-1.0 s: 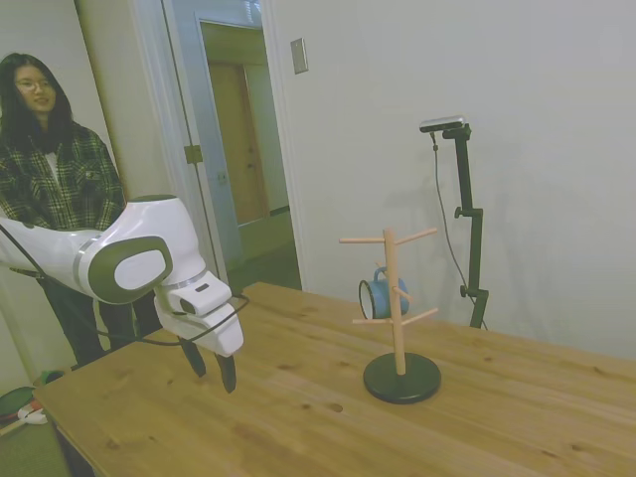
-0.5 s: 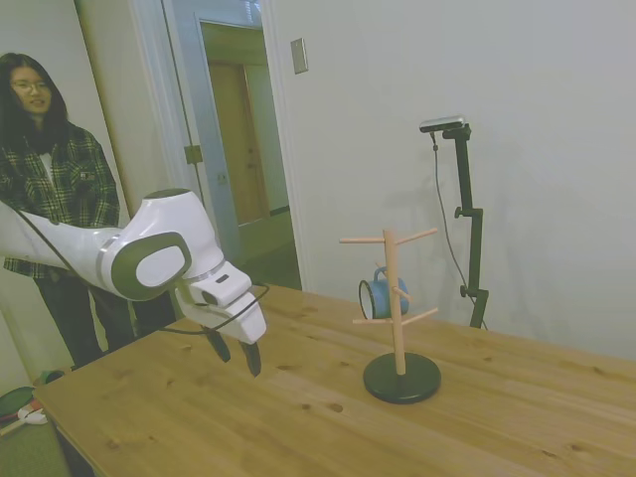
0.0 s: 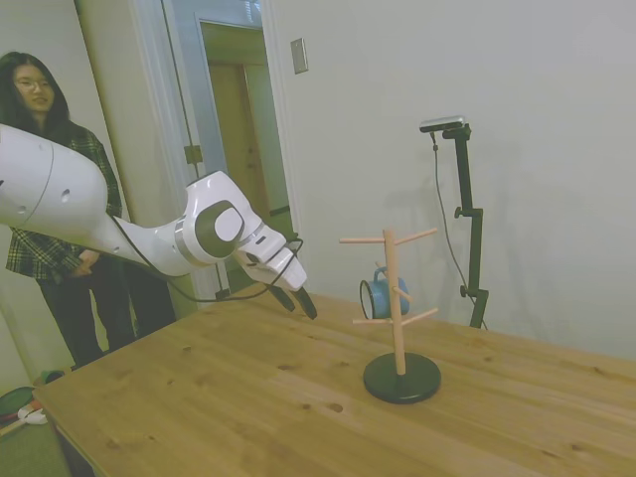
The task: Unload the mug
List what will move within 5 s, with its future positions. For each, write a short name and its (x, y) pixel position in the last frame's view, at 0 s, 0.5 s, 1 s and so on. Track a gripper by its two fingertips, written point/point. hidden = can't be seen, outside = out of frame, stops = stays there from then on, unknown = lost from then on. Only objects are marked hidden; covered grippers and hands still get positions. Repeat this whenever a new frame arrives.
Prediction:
gripper: (311, 318)/(290, 310) (322, 299)/(305, 295) (336, 289)/(323, 286) (342, 289)/(330, 286) (347, 285)/(338, 283) (361, 294)/(353, 292) (380, 296)/(372, 293) (386, 297)/(378, 293) (382, 296)/(377, 293) (378, 294)/(376, 293) (373, 291)/(372, 291)

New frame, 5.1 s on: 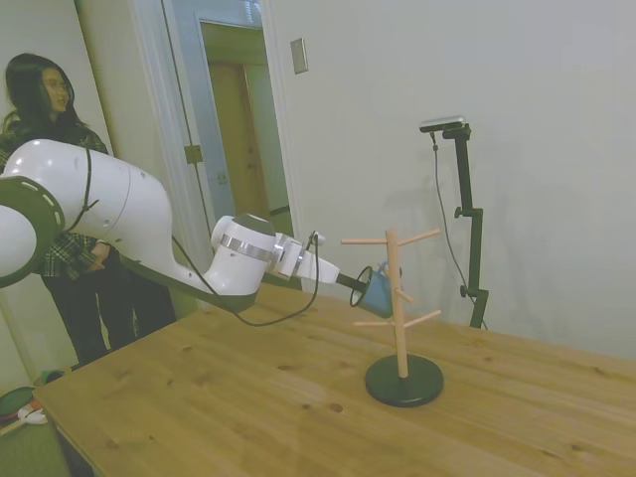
blue enamel mug: (377, 291) (371, 285) (373, 282) (373, 278) (335, 275) (282, 289) (262, 318) (261, 352) (278, 373) (279, 380) (280, 382)
gripper: (371, 290)/(371, 290) (365, 280)/(365, 280) (369, 283)/(369, 283) (370, 274)/(370, 274) (333, 272)/(333, 272) (268, 281)/(268, 281) (253, 314)/(253, 314) (252, 346)/(252, 346) (269, 366)/(268, 366) (270, 373)/(270, 373) (271, 374)/(271, 374)

